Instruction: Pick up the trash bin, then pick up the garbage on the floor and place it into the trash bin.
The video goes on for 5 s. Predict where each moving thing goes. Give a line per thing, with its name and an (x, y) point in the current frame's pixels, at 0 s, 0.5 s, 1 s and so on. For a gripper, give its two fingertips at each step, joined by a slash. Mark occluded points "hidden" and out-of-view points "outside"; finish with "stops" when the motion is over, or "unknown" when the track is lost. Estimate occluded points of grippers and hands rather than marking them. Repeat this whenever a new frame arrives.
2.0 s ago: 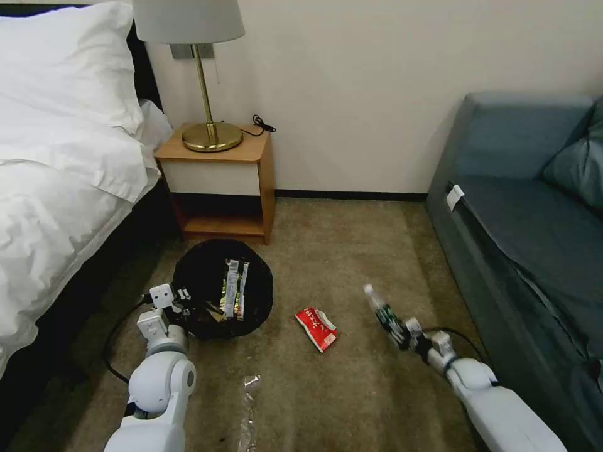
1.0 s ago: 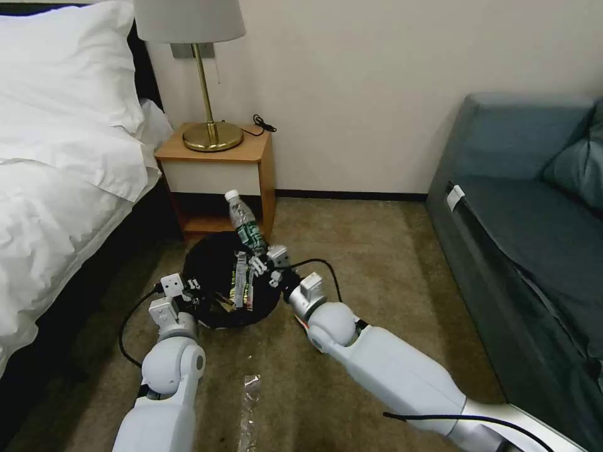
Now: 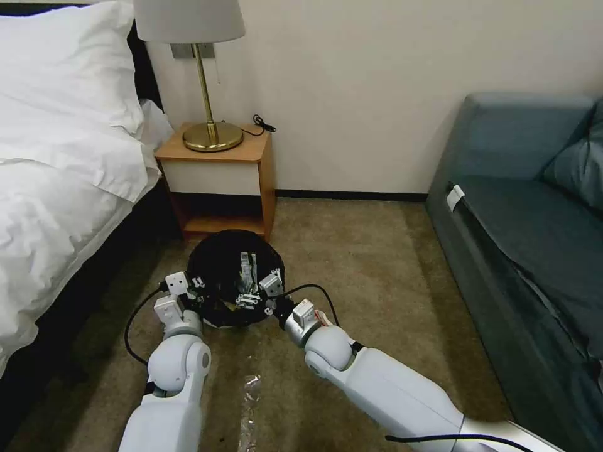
red and white snack bag: (317, 329) (317, 329) (317, 329) (317, 329) (317, 329) (317, 329) (318, 326) (321, 321) (321, 302) (321, 258) (298, 215)
robot's right gripper: (258, 264)/(230, 284) (293, 221)/(261, 234) (330, 260)/(302, 271) (321, 308)/(296, 323) (333, 314)/(311, 330) (336, 314)/(315, 330) (337, 314)/(323, 325) (330, 317)/(328, 318) (329, 314)/(329, 314) (338, 279)/(338, 279) (306, 209)/(305, 209)

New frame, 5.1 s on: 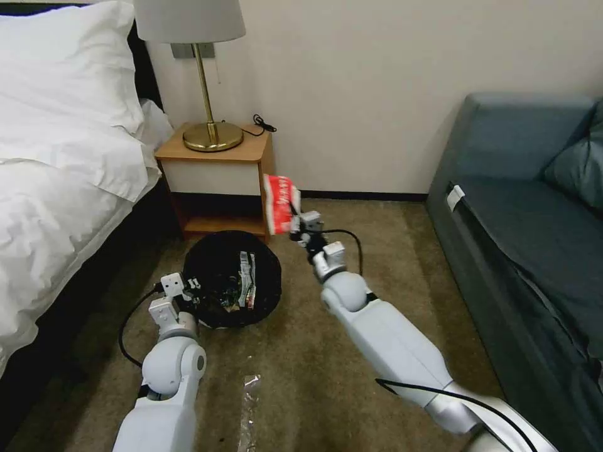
white trash bin with black liner: (233, 280) (240, 276) (240, 275) (237, 275) (234, 274) (231, 275) (229, 277) (228, 278) (223, 279) (218, 282) (217, 282)
red and white snack bag: (282, 204) (251, 235) (253, 262) (254, 277) (251, 285) (247, 289) (245, 287) (243, 279) (237, 270) (231, 271) (231, 275)
robot's left gripper: (188, 273)/(190, 273) (197, 270)/(199, 269) (198, 269)/(200, 268) (194, 268)/(195, 267) (191, 266)/(193, 266) (187, 266)/(189, 265) (189, 271)/(191, 270) (190, 272)/(191, 271) (183, 269)/(192, 263) (169, 272)/(193, 257) (151, 249)/(187, 245)
robot's right gripper: (292, 204)/(292, 204) (261, 230)/(261, 230) (264, 242)/(249, 250) (304, 206)/(269, 218) (415, 213)/(376, 214) (443, 244)/(403, 241) (444, 258)/(404, 255) (435, 267)/(396, 266) (425, 270)/(386, 270) stops

